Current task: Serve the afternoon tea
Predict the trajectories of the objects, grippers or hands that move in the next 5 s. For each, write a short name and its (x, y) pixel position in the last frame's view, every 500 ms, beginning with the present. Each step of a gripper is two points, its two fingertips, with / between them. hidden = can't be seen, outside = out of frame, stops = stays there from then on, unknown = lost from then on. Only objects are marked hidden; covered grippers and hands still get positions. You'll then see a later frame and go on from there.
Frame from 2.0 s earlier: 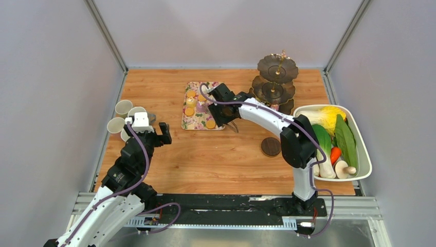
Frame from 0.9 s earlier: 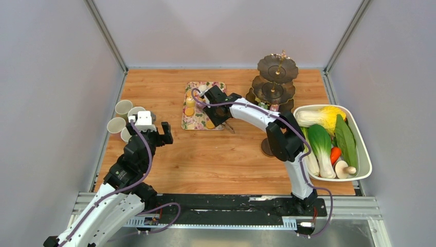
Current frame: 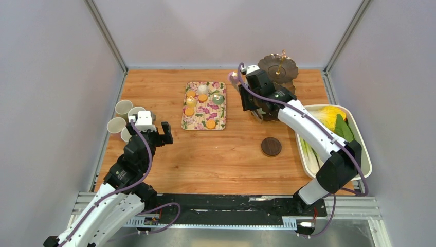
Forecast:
metal tongs: (247, 98) (266, 101) (269, 103) (271, 106) (274, 108) (268, 114) (249, 114) (235, 111) (231, 110) stops
pink round pastry: (234, 78) (257, 80) (264, 83) stops
robot's right gripper: (244, 104)/(251, 102) (262, 105)/(270, 104) (266, 107)/(273, 107) (263, 109)/(274, 110) (267, 111)/(279, 111) (263, 120)/(272, 119) (240, 122)/(249, 119) (229, 111)/(238, 107) (225, 113)/(234, 108) (227, 115)/(236, 110) (228, 116)/(236, 111)

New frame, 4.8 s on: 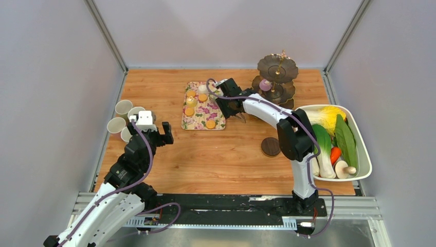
metal tongs: (229, 108) (232, 111) (243, 106) (268, 111) (288, 112) (293, 102) (289, 98) (288, 100) (291, 102) (298, 109) (270, 120)
green round pastry: hidden (218, 97) (227, 90) (254, 89) (277, 91) hidden hidden hidden (279, 83) stops
robot's right gripper: (227, 114)/(236, 109) (230, 118)/(236, 114) (240, 112)/(247, 108) (265, 116)/(274, 114) (285, 119)/(294, 118) (289, 107)/(298, 106) (283, 99)/(291, 99) (281, 102)/(293, 101) (285, 103)/(299, 102) (290, 114)/(301, 114) (265, 126)/(274, 123)

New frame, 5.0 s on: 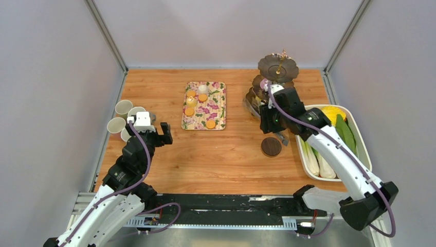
metal tongs: (267, 121) (236, 115) (208, 109) (207, 112) (208, 111) (225, 103) (253, 105) (279, 109) (287, 109) stops
yellow round pastry: (191, 102) (191, 102) (191, 102) (191, 102) (192, 100) (209, 89) (238, 88) (269, 91) (279, 92) stops
robot's right gripper: (262, 127)/(271, 124) (225, 124)/(233, 121) (206, 114)/(214, 108) (204, 115)/(212, 110) (209, 118)/(214, 114) (219, 101)/(225, 97) (254, 109)/(260, 106) (278, 114)/(286, 113) (287, 114)/(295, 114) (284, 111)/(292, 111) (282, 112)/(295, 111)

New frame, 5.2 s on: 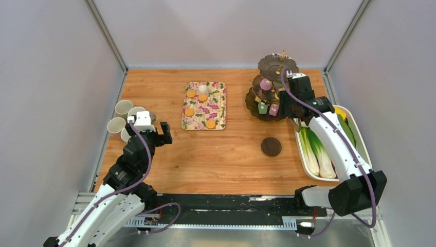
metal tongs: (290, 110) (281, 117) (246, 123) (220, 109) (215, 99) (220, 97) (226, 95) (242, 95) (269, 107) (273, 111) (273, 112)
white round pastry: (203, 89) (203, 89) (203, 89) (203, 89) hidden hidden (213, 79) (228, 77) (259, 87) (263, 91) (266, 94)
robot's right gripper: (284, 112)/(297, 112) (274, 121)/(285, 119) (240, 129)/(249, 125) (218, 112)/(227, 108) (209, 102)/(219, 97) (215, 105)/(220, 103) (223, 100)/(228, 98) (241, 97)/(248, 94) (266, 110)/(274, 107) (274, 116)/(283, 114) (269, 114)/(281, 111)

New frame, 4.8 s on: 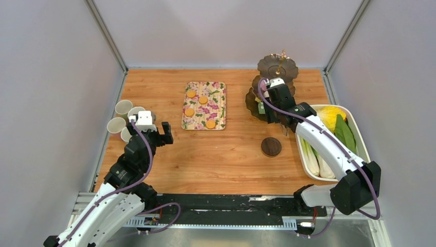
metal tongs: (276, 113) (266, 109) (242, 120) (228, 131) (227, 134) (232, 118) (239, 97) (259, 87) (276, 82) (273, 80) (260, 81)
orange round biscuit: (211, 124) (211, 124) (211, 124) hidden hidden hidden (225, 75) hidden hidden hidden hidden
robot's right gripper: (272, 116)/(283, 113) (261, 113)/(273, 109) (240, 125)/(249, 119) (226, 139)/(233, 132) (227, 138)/(233, 132) (226, 131)/(231, 127) (237, 101)/(245, 96) (268, 85)/(277, 83) (275, 84)/(285, 82) (271, 86)/(283, 84) (258, 84)/(270, 80)

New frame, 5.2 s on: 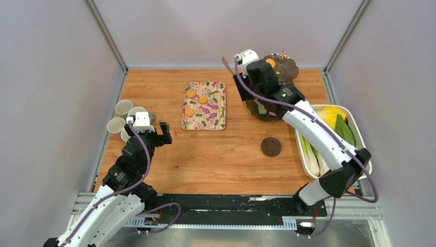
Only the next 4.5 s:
metal tongs: (247, 84) (217, 110) (210, 118) (207, 121) (212, 118) (233, 103) (272, 83) (300, 76) (298, 78) (294, 80)
orange round biscuit: (189, 112) (189, 112) (189, 112) (189, 112) (194, 107) (214, 86) (259, 58) (296, 51) (294, 58) (284, 63)
robot's right gripper: (243, 89)/(255, 83) (217, 117)/(225, 110) (208, 130)/(216, 122) (206, 127)/(212, 121) (213, 126)/(217, 121) (225, 107)/(231, 102) (271, 87)/(280, 84) (301, 81)/(311, 80) (292, 83)/(301, 83) (288, 84)/(299, 84)

